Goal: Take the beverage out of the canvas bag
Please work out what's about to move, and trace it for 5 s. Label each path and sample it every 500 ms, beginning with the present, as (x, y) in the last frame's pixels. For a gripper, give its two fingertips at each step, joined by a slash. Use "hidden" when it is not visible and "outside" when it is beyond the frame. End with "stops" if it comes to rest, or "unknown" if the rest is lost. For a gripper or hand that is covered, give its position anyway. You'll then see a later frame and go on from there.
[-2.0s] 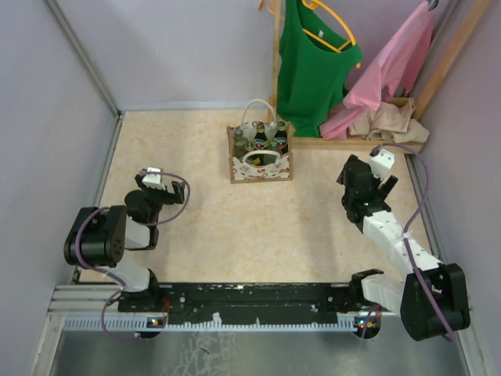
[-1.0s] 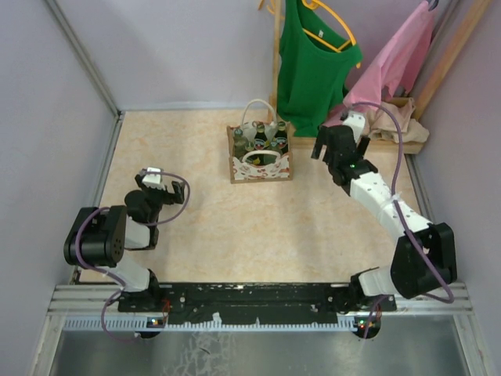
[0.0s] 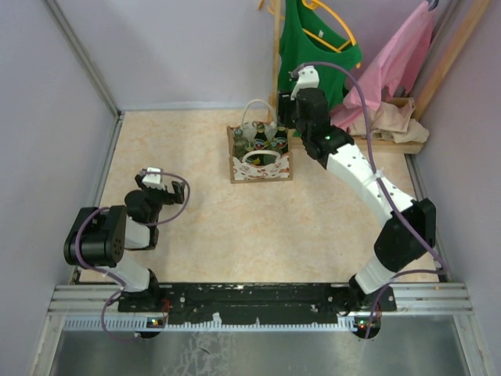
clear glass bottle: (273, 153) (273, 153) (273, 153) (273, 153) hidden hidden hidden (279, 138) hidden hidden (320, 182)
robot's right gripper: (279, 109)/(294, 107) (271, 127)/(286, 125) (266, 137)/(281, 134) (265, 144)/(278, 141) (267, 147)/(276, 144) (268, 144)/(274, 143) (268, 143)/(274, 142) (277, 115)/(285, 114) (320, 99)/(328, 99) (332, 144)/(339, 145) (322, 160)/(328, 160)

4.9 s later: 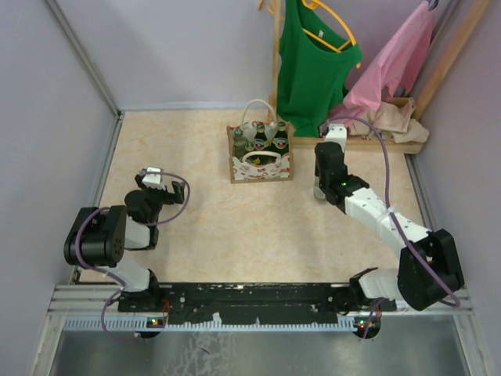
green bottle with yellow label: (255, 156) (255, 156) (255, 156) (255, 156) (255, 156) (255, 156) (255, 156) (255, 156) (255, 156) (255, 156) (257, 144)
robot's right gripper: (325, 160)/(331, 160) (319, 161)/(325, 162) (313, 161)/(333, 162) (311, 127)/(336, 129) (279, 110)/(301, 109) (251, 131)/(271, 126) (240, 141)/(260, 134) (239, 148)/(258, 141) (241, 151)/(256, 146) (247, 147)/(253, 145) (246, 140)/(252, 137)

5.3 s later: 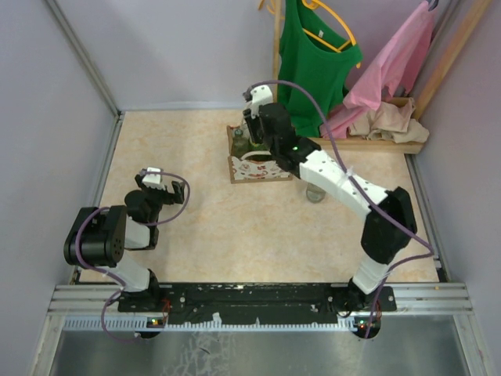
green bottle with yellow label: (258, 137) (293, 142) (304, 168) (293, 186) (285, 195) stops
robot's right gripper: (251, 123)/(258, 120) (307, 84)/(316, 84) (304, 139)/(312, 137) (285, 161)/(292, 159) (280, 174)/(287, 172) (276, 171)/(283, 170) (277, 170)/(284, 169) (275, 166)/(291, 163) (275, 141)/(294, 138) (281, 99)/(298, 98) (275, 112)/(292, 110)

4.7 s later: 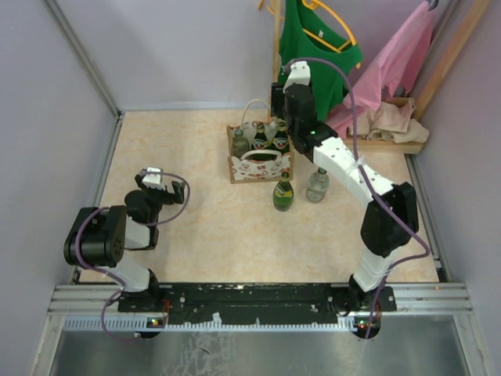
green Perrier bottle: (279, 141) (279, 141) (279, 141) (279, 141) (279, 141) (279, 136) (281, 125) (304, 135) (325, 173) (316, 198) (310, 207)
robot's right gripper: (277, 98)/(293, 97) (275, 120)/(291, 118) (275, 121)/(288, 120) (274, 127)/(283, 126) (276, 127)/(282, 126) (274, 120)/(280, 119) (273, 95)/(280, 94) (304, 90)/(314, 89) (329, 143)/(337, 143) (316, 177)/(324, 176) (308, 186)/(315, 185)

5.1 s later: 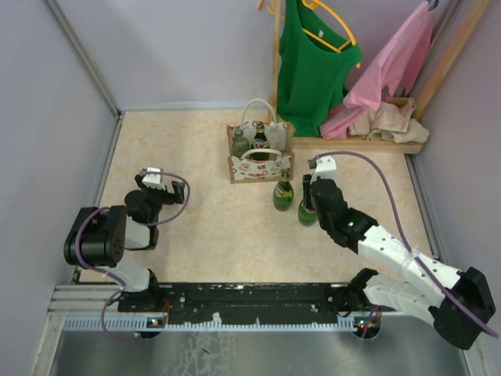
robot's right gripper: (306, 186)/(313, 185) (303, 187)/(310, 186) (296, 182)/(316, 181) (283, 128)/(308, 126) (257, 98)/(279, 95) (253, 114)/(271, 111) (255, 128)/(271, 125) (255, 126)/(273, 123) (254, 123)/(267, 121) (253, 127)/(264, 125) (256, 126)/(261, 126)

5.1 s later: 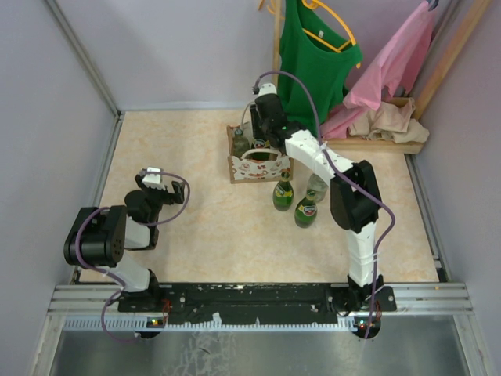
green Perrier bottle: (261, 143) (263, 143) (266, 143) (267, 143) (267, 143) (262, 138) (254, 127) (259, 139) (256, 177) (255, 197) (250, 203)
robot's right gripper: (256, 127)/(262, 125) (259, 125)/(265, 124) (260, 125)/(266, 124) (260, 135)/(272, 133) (265, 133)/(270, 132) (263, 128)/(270, 127) (248, 110)/(256, 107) (265, 100)/(274, 97) (246, 161)/(252, 157) (246, 180)/(252, 177) (242, 180)/(249, 177)

